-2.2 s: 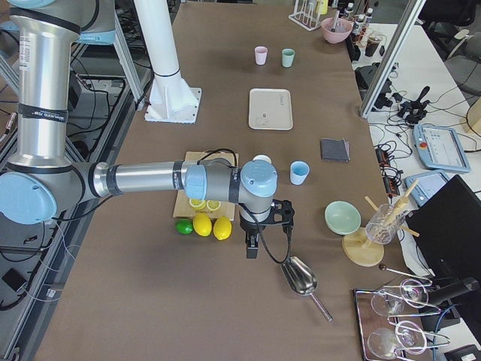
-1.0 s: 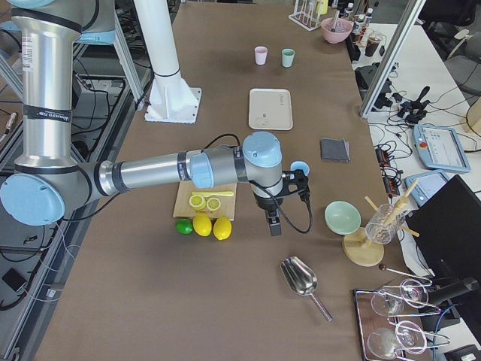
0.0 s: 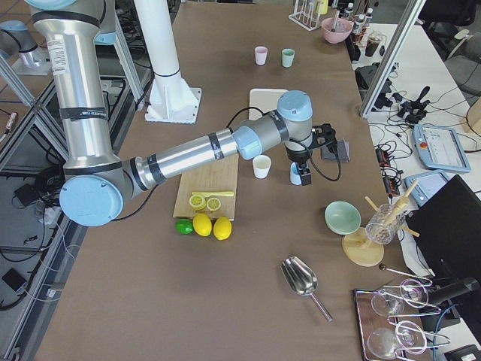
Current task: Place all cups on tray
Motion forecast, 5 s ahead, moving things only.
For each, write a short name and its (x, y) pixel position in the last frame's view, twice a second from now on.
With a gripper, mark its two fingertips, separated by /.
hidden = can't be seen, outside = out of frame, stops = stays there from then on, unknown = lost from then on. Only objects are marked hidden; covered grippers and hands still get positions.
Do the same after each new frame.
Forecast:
green cup: (288, 58) (288, 58) (288, 58) (289, 58) (290, 57) (289, 65) (285, 77) (283, 87) stops
robot's left gripper: outside (297, 17)/(293, 24) (295, 37)/(292, 43) (290, 48)/(288, 52) (289, 51)/(289, 51) (294, 56)/(294, 57) (287, 74)/(287, 74) (283, 81)/(283, 81) (289, 67)/(287, 72) (295, 38)/(291, 45) (299, 30)/(294, 37)
robot's right gripper: (298, 161)/(305, 183) (302, 148)/(306, 167) (302, 143)/(305, 161) (301, 143)/(304, 161) (300, 145)/(303, 163) (300, 149)/(303, 167) (299, 154)/(302, 172) (300, 157)/(302, 175) (302, 162)/(305, 179) (302, 165)/(304, 181) (295, 171)/(297, 182)

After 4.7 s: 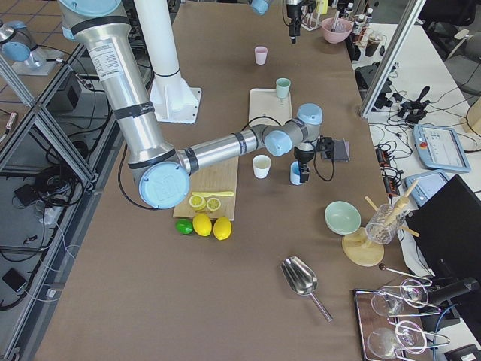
blue cup: (299, 173) (294, 172) (298, 152) (300, 129) (288, 114) (287, 116) (286, 117) (286, 117) hidden hidden hidden
pink cup: (261, 56) (261, 56) (261, 56) (261, 56) (261, 56) (261, 56) (261, 56) (261, 56) (262, 57) (264, 59) (263, 69)
robot's left gripper: (297, 34)/(293, 41) (299, 29)/(295, 36) (300, 21)/(295, 28) (290, 16)/(285, 23) (285, 17)/(280, 24) (284, 18)/(279, 24) (273, 28)/(269, 34) (263, 41)/(260, 46) (259, 49)/(258, 51) (263, 52)/(263, 52) (266, 61)/(266, 61)
robot's right gripper: (300, 167)/(302, 181) (294, 176)/(294, 180) (299, 162)/(299, 162) (299, 132)/(299, 133) (286, 117)/(286, 117) (284, 115)/(284, 118) (295, 96)/(293, 110) (298, 98)/(297, 114) (297, 114)/(299, 131) (287, 142)/(290, 159) (280, 156)/(282, 174)

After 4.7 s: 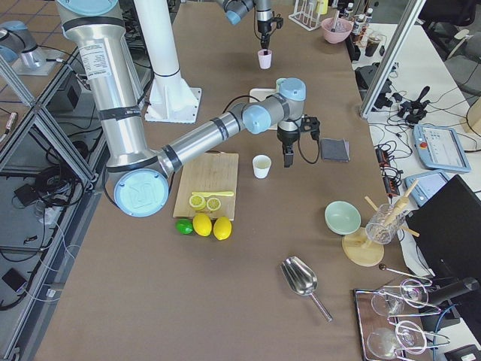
pink cup: (265, 59) (262, 74) (260, 87) (260, 89) (260, 89) (260, 89) (260, 89) hidden hidden hidden hidden
cream cup: (262, 166) (262, 166) (262, 166) (262, 165) (262, 162) (262, 159) (262, 154) (260, 141) (259, 127) (258, 117) (258, 117)
robot's left gripper: (266, 54)/(266, 54) (263, 66)/(263, 66) (260, 80)/(260, 80) (265, 69)/(263, 74) (275, 47)/(273, 55) (276, 45)/(273, 52) (279, 39)/(276, 46) (284, 31)/(281, 39) (290, 21)/(285, 30) (290, 18)/(286, 26) outside/(282, 4)
robot's right gripper: (284, 150)/(286, 168) (280, 157)/(282, 175) (278, 156)/(279, 174) (272, 155)/(271, 172) (262, 159)/(261, 175) (257, 168)/(257, 173) (266, 147)/(266, 148) (265, 118)/(265, 118) (256, 113)/(256, 114) (263, 108)/(260, 116) (279, 110)/(276, 125)

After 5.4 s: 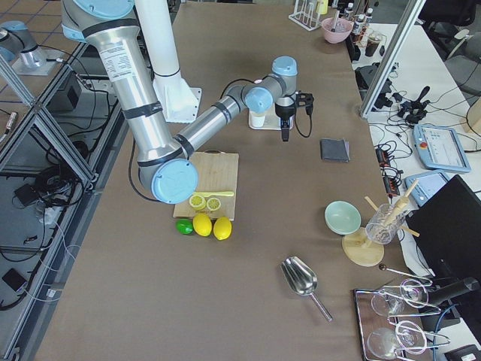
robot's right gripper: (287, 131)/(288, 148) (284, 172)/(290, 193) (260, 227)/(265, 252) (246, 253)/(249, 281) (246, 252)/(249, 280) (247, 250)/(251, 278) (246, 250)/(250, 278) stops

